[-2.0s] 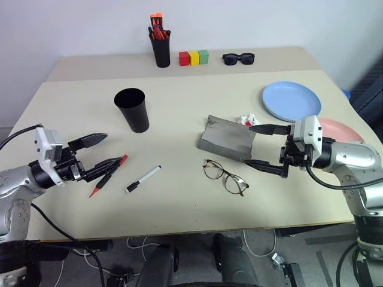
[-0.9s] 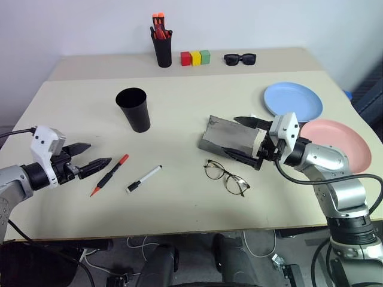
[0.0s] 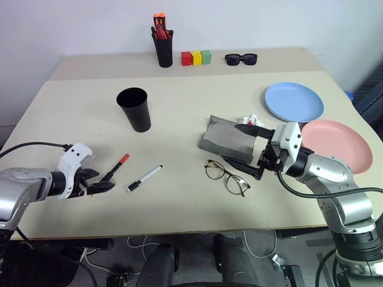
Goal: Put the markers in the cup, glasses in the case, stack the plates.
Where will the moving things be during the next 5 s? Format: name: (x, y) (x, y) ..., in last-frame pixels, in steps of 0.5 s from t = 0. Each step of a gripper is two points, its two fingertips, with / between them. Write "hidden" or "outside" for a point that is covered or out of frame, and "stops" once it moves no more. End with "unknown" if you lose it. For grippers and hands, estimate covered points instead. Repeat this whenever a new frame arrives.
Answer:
red and black marker: (109, 176) (112, 170) (132, 115) (133, 103) (134, 91) (137, 106) (136, 110) (136, 112) (136, 112) (136, 112) hidden
white marker with black cap: (144, 179) (144, 179) (144, 179) (144, 179) (144, 179) (144, 179) (142, 179) (142, 179) (143, 180) (152, 162) (159, 75)
left gripper: (99, 173)/(116, 185) (113, 170)/(114, 173) (130, 120)/(133, 123) (128, 101)/(134, 105) (125, 83)/(136, 87) (120, 68)/(139, 74) (129, 116)/(146, 131) (132, 160)/(146, 181) (132, 182)/(145, 197) (146, 168)/(149, 170) (156, 87)/(158, 89)
right gripper: (234, 126)/(220, 155) (233, 130)/(221, 160) (229, 132)/(222, 158) (233, 124)/(223, 149) (236, 116)/(224, 141) (239, 110)/(224, 134) (239, 114)/(225, 138) (239, 117)/(225, 141) (240, 116)/(225, 141) (241, 115)/(226, 140) (241, 113)/(226, 137)

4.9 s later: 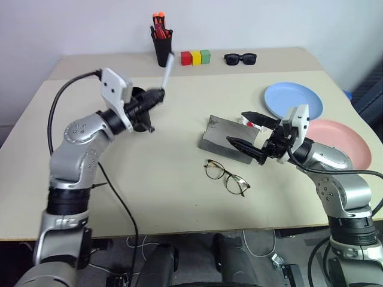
white marker with black cap: (166, 78) (128, 61) (124, 65) hidden hidden (131, 113) stops
gray glasses case: (227, 139) (227, 139) (227, 139) (227, 139) (227, 139) (227, 139) (230, 139) (208, 128) (203, 128) (199, 128) (199, 130)
left gripper: (162, 90)/(165, 93) (129, 72)/(132, 74) (124, 75)/(127, 76) (115, 77)/(142, 85) (153, 102)/(168, 122) (163, 117)/(175, 138) (162, 124)/(175, 145) (161, 121)/(174, 142) stops
right gripper: (241, 113)/(226, 138) (241, 112)/(226, 136) (241, 111)/(226, 136) (241, 111)/(226, 136) (242, 116)/(227, 139) (232, 134)/(220, 153) (228, 147)/(224, 154) (207, 141)/(205, 144) (203, 141)/(201, 145) (199, 142)/(199, 146) (204, 108)/(200, 129)

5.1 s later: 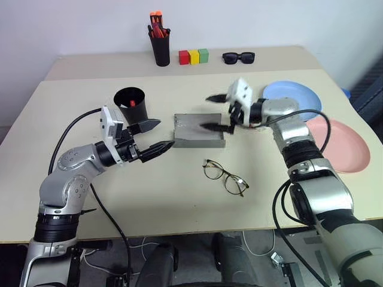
round-framed eyeglasses: (227, 177) (227, 177) (227, 177) (227, 177) (228, 176) (227, 178) (232, 169) (224, 130) (193, 121) (200, 131) (202, 137)
left gripper: (161, 121)/(175, 141) (208, 136)/(212, 164) (232, 151)/(221, 178) (236, 166)/(220, 189) (233, 170)/(228, 178) (232, 173)/(229, 175) (234, 164)/(232, 166) (227, 125)/(226, 127) (196, 116)/(194, 118) (201, 126)/(200, 128) (205, 136)/(204, 138)
right gripper: (205, 99)/(200, 125) (263, 117)/(250, 138) (275, 121)/(256, 140) (274, 118)/(254, 138) (269, 117)/(250, 136) (270, 115)/(251, 135) (268, 113)/(248, 133) (272, 108)/(251, 127) (253, 127)/(238, 151) (254, 127)/(238, 150) (256, 125)/(239, 148)

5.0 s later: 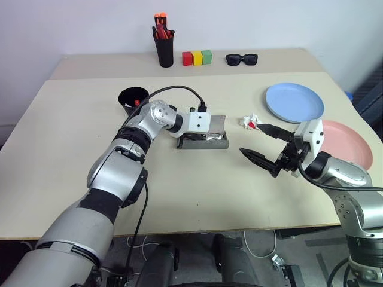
gray glasses case: (202, 133) (202, 139) (201, 138) (201, 138) (201, 138) (202, 141) (203, 148) (203, 152) stops
round-framed eyeglasses: (202, 137) (203, 141) (203, 141) (203, 141) (203, 141) (203, 142) (204, 148) hidden hidden hidden hidden
pink plate: (336, 146) (336, 146) (336, 146) (336, 146) (336, 146) (336, 146) (336, 146) (336, 146) (336, 146) (344, 148) (352, 149)
left gripper: (205, 136)/(204, 138) (203, 138)/(203, 148) (202, 117)/(208, 136) (195, 88)/(199, 105) (189, 97)/(186, 105) (190, 118)/(189, 121) (198, 130)/(199, 133) (206, 141)/(206, 143) (214, 93)/(222, 115) (197, 104)/(206, 126) (181, 116)/(190, 138)
right gripper: (256, 125)/(239, 148) (257, 124)/(241, 146) (257, 122)/(239, 144) (256, 118)/(238, 140) (254, 119)/(237, 141) (255, 119)/(238, 141) (257, 120)/(240, 141) (257, 118)/(239, 140) (267, 108)/(246, 126) (294, 120)/(280, 134) (320, 133)/(315, 143)

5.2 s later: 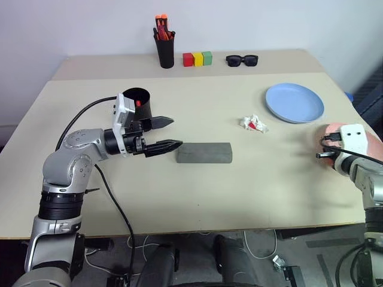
red and black marker: (137, 113) hidden (135, 114) hidden hidden hidden hidden (129, 115) (130, 115) (132, 114) hidden
pink plate: (355, 150) (324, 110) (287, 96) (288, 101) (290, 101) (290, 101) (287, 101) (285, 100) (287, 100) (288, 100) (282, 97)
crumpled white and red paper: (251, 123) (248, 122) (247, 122) (246, 122) (249, 122) (258, 106) (274, 105) (290, 103) (296, 100) (296, 100) (290, 97)
right gripper: (331, 138)/(329, 146) (302, 108)/(301, 113) (266, 100)/(263, 107) (265, 100)/(252, 110) (256, 108)/(235, 116) (257, 103)/(251, 106) (282, 92)/(268, 94) (307, 81)/(284, 82) (316, 94)/(302, 97) (315, 105)/(310, 110) (299, 100)/(288, 103)

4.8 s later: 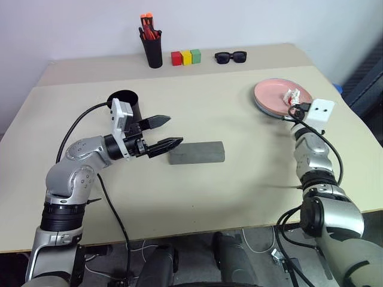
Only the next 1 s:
left gripper: (171, 118)/(184, 139) (168, 118)/(181, 138) (149, 126)/(162, 147)
right gripper: (301, 104)/(296, 110) (295, 94)/(276, 91) (241, 114)/(233, 138)

